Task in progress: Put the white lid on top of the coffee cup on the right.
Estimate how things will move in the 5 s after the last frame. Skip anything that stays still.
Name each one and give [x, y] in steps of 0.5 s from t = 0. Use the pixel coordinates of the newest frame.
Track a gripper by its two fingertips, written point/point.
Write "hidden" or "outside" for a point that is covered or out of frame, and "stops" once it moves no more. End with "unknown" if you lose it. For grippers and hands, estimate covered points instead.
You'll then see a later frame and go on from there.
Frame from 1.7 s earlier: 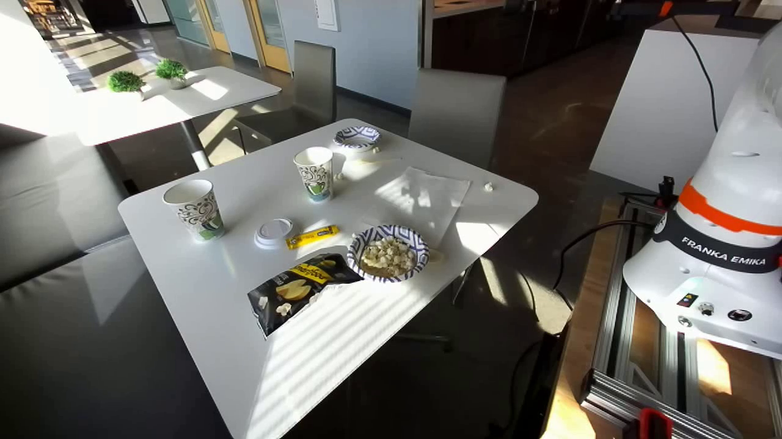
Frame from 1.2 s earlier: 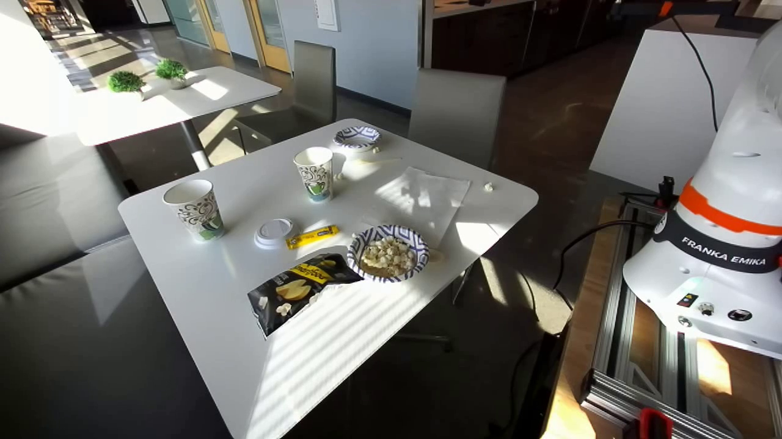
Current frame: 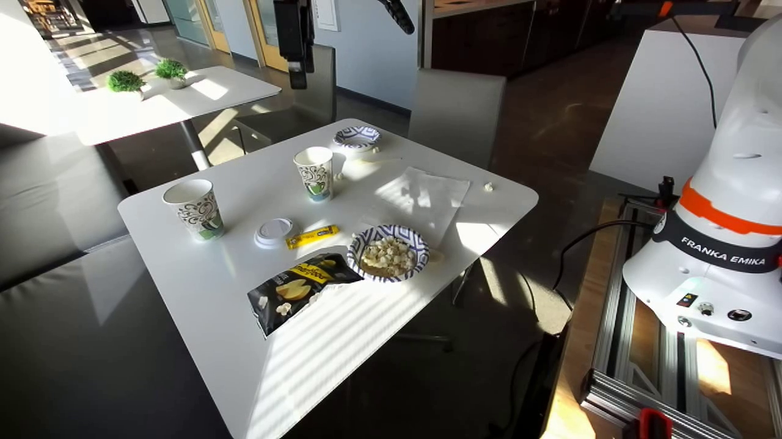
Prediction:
gripper: [307, 72]/[301, 88] [306, 70]/[299, 86] [312, 108]/[295, 124] [305, 141]/[279, 158] [286, 168]/[256, 187] [283, 189]/[250, 211] [287, 195]/[257, 220] [286, 195]/[257, 220] [288, 199]/[260, 224] [285, 207]/[258, 232] [285, 210]/[259, 235]

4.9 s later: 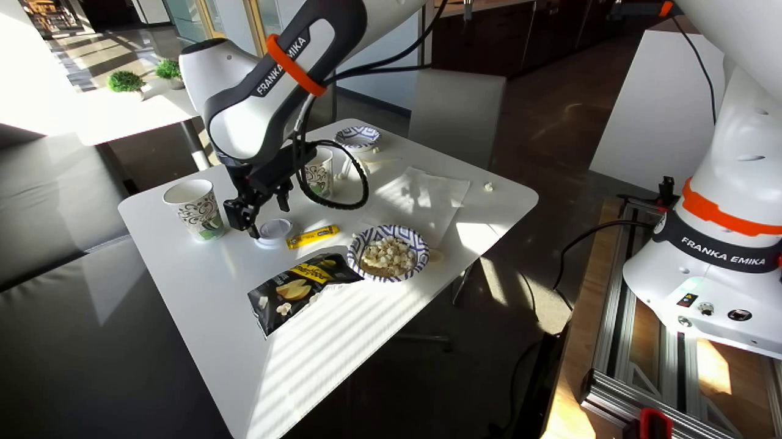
white plastic lid: [274, 233] [274, 233] [273, 233] [270, 231] [266, 224] [287, 186] [325, 146] [337, 132] [330, 126] [320, 134] [313, 141]
gripper: [285, 210]/[258, 235] [283, 213]/[257, 238] [283, 216]/[257, 240] [280, 219]/[258, 239] [273, 211]/[251, 232] [292, 171]/[265, 191] [343, 122]/[316, 140] [346, 121]/[319, 139] [343, 112]/[314, 124] [332, 125]/[303, 134] [325, 131]/[296, 140]

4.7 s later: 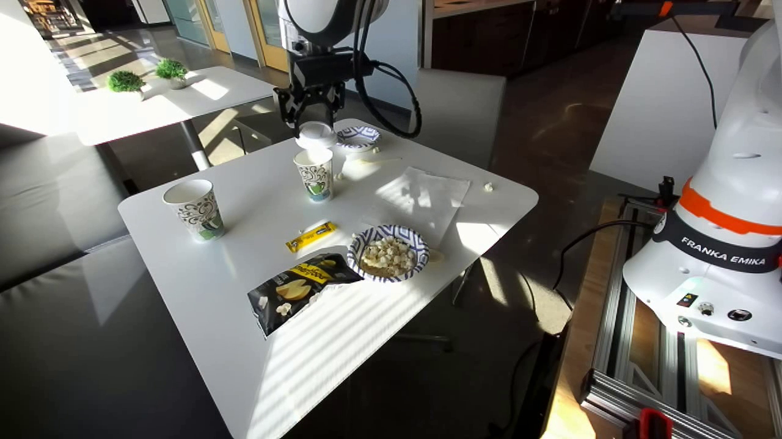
white plastic lid: [315, 135] [311, 143] [309, 149] [309, 152] [311, 152] [312, 152] [313, 153] [314, 150] [311, 145] [305, 140] [301, 139]
patterned paper coffee cup: [315, 174] [315, 174] [315, 174] [315, 174] [316, 174] [317, 174] [319, 173] [322, 171] [325, 170] [292, 184] [287, 191]
gripper: [328, 127]/[299, 136] [323, 134]/[295, 143] [319, 141]/[291, 150] [321, 144]/[293, 154] [323, 143]/[295, 153] [323, 144]/[295, 154] [326, 146]/[299, 156] [324, 145]/[299, 154] [320, 145]/[302, 151] [314, 141]/[296, 147] [311, 138]/[291, 145]

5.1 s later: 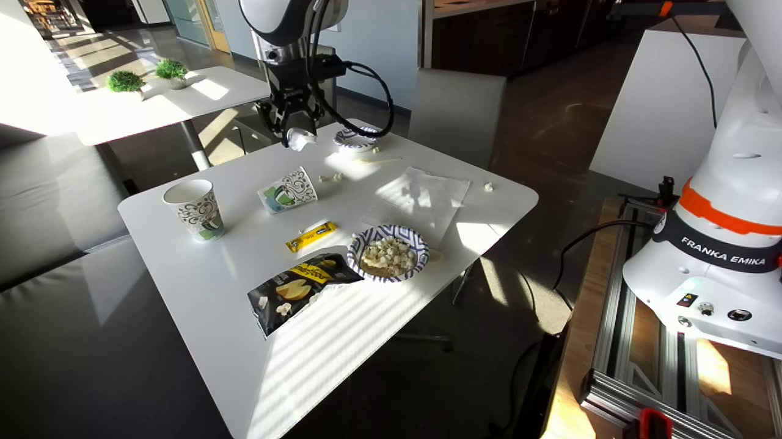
white plastic lid: [301, 139] [351, 175] [361, 196] [357, 201] stops
patterned paper coffee cup: [288, 191] [287, 191] [287, 191] [288, 192] [288, 193] [287, 193] [281, 193] [288, 183] [301, 172] [311, 165] [319, 160]
gripper: [313, 136]/[289, 145] [321, 132]/[288, 145] [322, 133]/[289, 145] [317, 141]/[283, 151] [315, 160]/[280, 163] [307, 175]/[274, 173] [290, 181]/[274, 177] [285, 162]/[283, 162] [300, 146]/[298, 146] [300, 152]/[298, 153] [319, 146]/[318, 148]

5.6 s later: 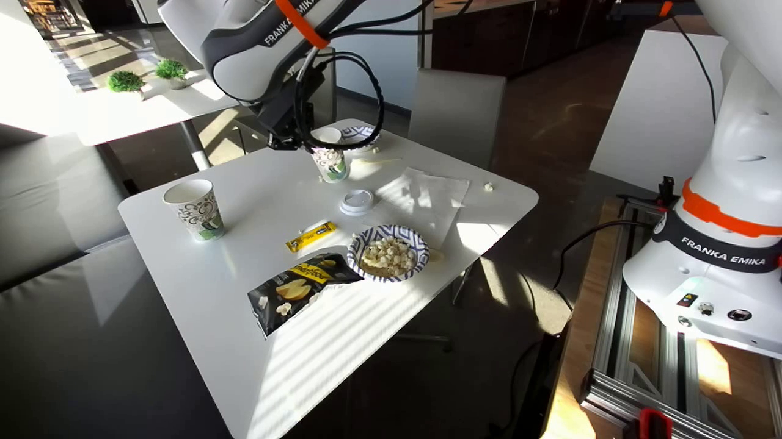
patterned paper coffee cup: [328, 155] [322, 160] [315, 168] stops
gripper: [313, 148]/[312, 149] [307, 152]/[306, 153] [301, 159]/[298, 161] [296, 142]/[275, 157] [300, 141]/[262, 161] [357, 157]/[320, 174] [395, 173]/[362, 187] [384, 168]/[353, 183] [368, 169]/[347, 187] [365, 174]/[357, 192] [363, 178]/[360, 196]

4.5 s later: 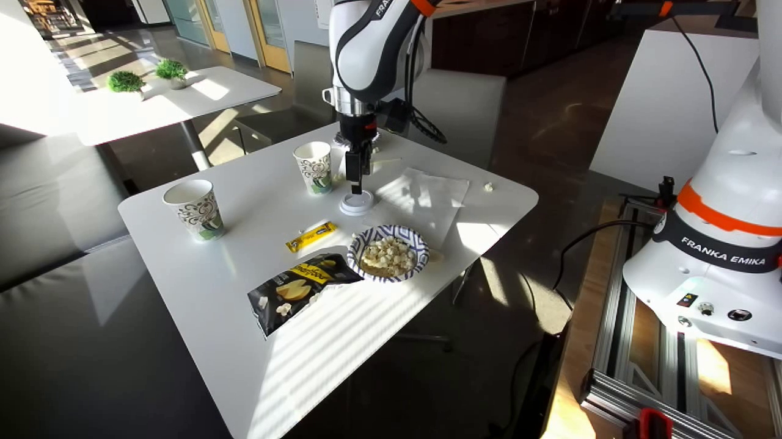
white plastic lid: [357, 201] [357, 201] [357, 201] [357, 201] [356, 201] [356, 201] [356, 200] [352, 191] [349, 181] [349, 173] [349, 160]
gripper: [365, 174]/[358, 193] [362, 178]/[359, 197] [355, 186]/[349, 205] [356, 188]/[346, 208] [359, 186]/[348, 207] [362, 188]/[352, 210] [361, 191]/[352, 210] [356, 190]/[352, 199] [354, 179]/[353, 182] [352, 176]/[352, 177] [355, 153]/[354, 155]

